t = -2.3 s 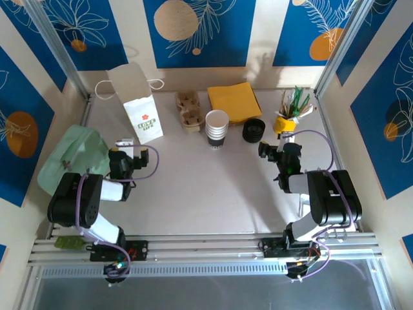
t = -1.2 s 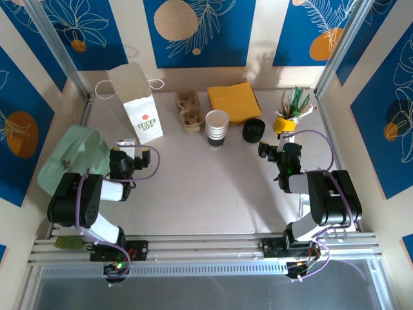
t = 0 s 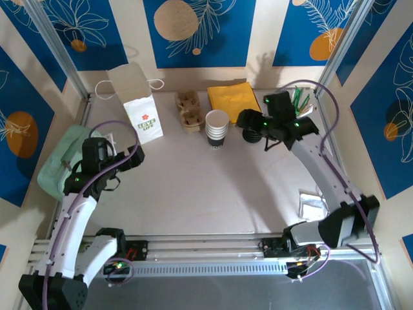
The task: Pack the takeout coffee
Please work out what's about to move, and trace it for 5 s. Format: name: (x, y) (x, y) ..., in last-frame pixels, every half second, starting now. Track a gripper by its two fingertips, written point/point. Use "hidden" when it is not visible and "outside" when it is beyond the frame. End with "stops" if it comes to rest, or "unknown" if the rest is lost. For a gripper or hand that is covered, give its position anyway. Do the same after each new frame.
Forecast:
green paper cup: (217, 125) (217, 125) (217, 125) (217, 124) (217, 123) (221, 116) (212, 136) (211, 168) (212, 170) (213, 172) (214, 173)
robot's left gripper: (117, 159)/(139, 151) (123, 159)/(142, 154) (122, 160)/(141, 154) (119, 161)/(139, 155) (117, 162)/(139, 155) (116, 163)/(138, 156) (115, 163)/(137, 156) (124, 163)/(143, 154) (127, 165)/(146, 156) (130, 165)/(149, 157) (138, 165)/(157, 158)
robot's right gripper: (243, 121)/(263, 128) (226, 114)/(239, 117) (227, 118)/(234, 120) (228, 121)/(231, 122) (229, 122)/(229, 122) (234, 113)/(235, 113) (229, 130)/(229, 130) (224, 161)/(224, 161) (225, 165)/(225, 165) (227, 167)/(228, 167) (223, 168)/(229, 168)

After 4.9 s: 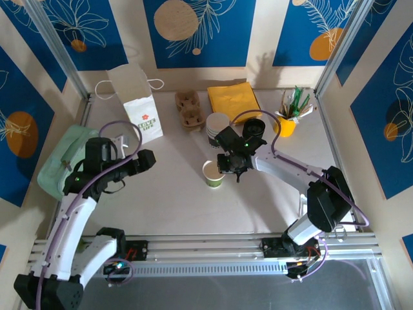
robot's left gripper: (136, 164)/(154, 157) (149, 167)/(168, 163) (155, 164)/(174, 162) (153, 162)/(173, 160) (148, 163)/(169, 161) stops
robot's right gripper: (224, 168)/(228, 168) (223, 162)/(237, 162) (243, 145)/(259, 147) (254, 131)/(268, 135) (257, 125)/(270, 130) (258, 126)/(269, 131) (260, 126)/(268, 129) (260, 127)/(268, 131) (262, 128)/(268, 131) (262, 128)/(265, 130) (261, 126)/(263, 127)

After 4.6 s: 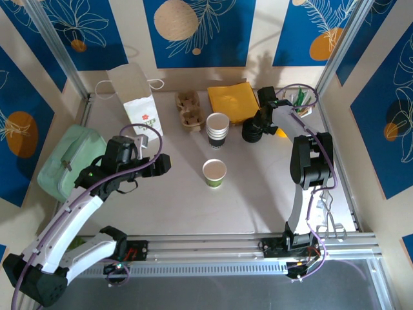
black plastic lid: (254, 127) (252, 121) (248, 118) (222, 144) (206, 155) (204, 157) (201, 160) (197, 162) (193, 164) (196, 164) (199, 162)
robot's left gripper: (147, 164)/(169, 161) (147, 164)/(169, 161) (151, 161)/(170, 159) (171, 160)/(185, 157) (188, 160)/(197, 156) (193, 162)/(199, 159) (196, 160)/(198, 159) (195, 160)/(197, 159) (187, 164)/(189, 162) (189, 165)/(191, 162) (193, 163)/(195, 161)
robot's right gripper: (262, 128)/(265, 130) (261, 124)/(263, 125) (259, 121)/(261, 121) (233, 143)/(236, 143) (216, 153)/(218, 152) (212, 155)/(214, 155) (207, 159)/(211, 158) (212, 158)/(223, 153) (215, 173)/(226, 159) (211, 175)/(218, 160) (209, 174)/(212, 163)

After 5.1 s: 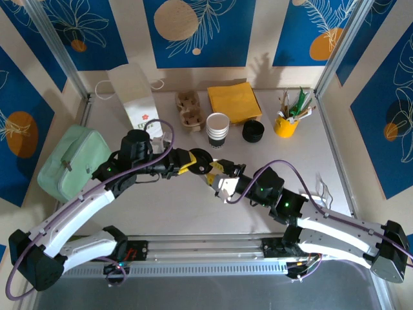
black plastic lid: (199, 161) (198, 161) (198, 161) (197, 162) (198, 163) (205, 150) (218, 145) (226, 155) (223, 160) (221, 164) (220, 166)
robot's left gripper: (193, 162)/(195, 160) (193, 162)/(194, 159) (193, 163)/(194, 160) (192, 163)/(194, 160) (180, 163)/(185, 152) (163, 163)/(173, 154) (162, 165)/(173, 157) (163, 167)/(174, 159) (164, 166)/(175, 157) stops
robot's right gripper: (208, 173)/(212, 164) (207, 170)/(208, 164) (207, 171)/(209, 164) (207, 170)/(208, 167) (207, 170)/(207, 169) (215, 155)/(215, 155) (227, 148)/(228, 148) (235, 155)/(235, 155) (232, 160)/(232, 160) (230, 164)/(230, 164) (229, 165)/(229, 165)

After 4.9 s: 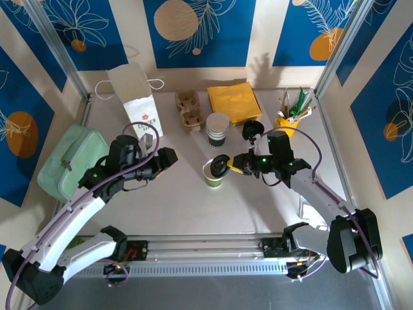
robot's left gripper: (167, 165)/(178, 157) (167, 166)/(178, 158) (167, 167)/(178, 159) (167, 167)/(178, 159) (166, 168)/(177, 159) (166, 168)/(177, 159) (166, 168)/(177, 160) (168, 168)/(179, 159) (171, 167)/(182, 158) (181, 167)/(195, 162) (193, 167)/(206, 165)
robot's right gripper: (229, 164)/(230, 165) (229, 165)/(229, 166) (228, 165)/(230, 167) (229, 168)/(231, 170) (229, 169)/(231, 172) (228, 170)/(230, 172) (226, 171)/(229, 173) (226, 170)/(230, 173) (231, 165)/(236, 170) stops

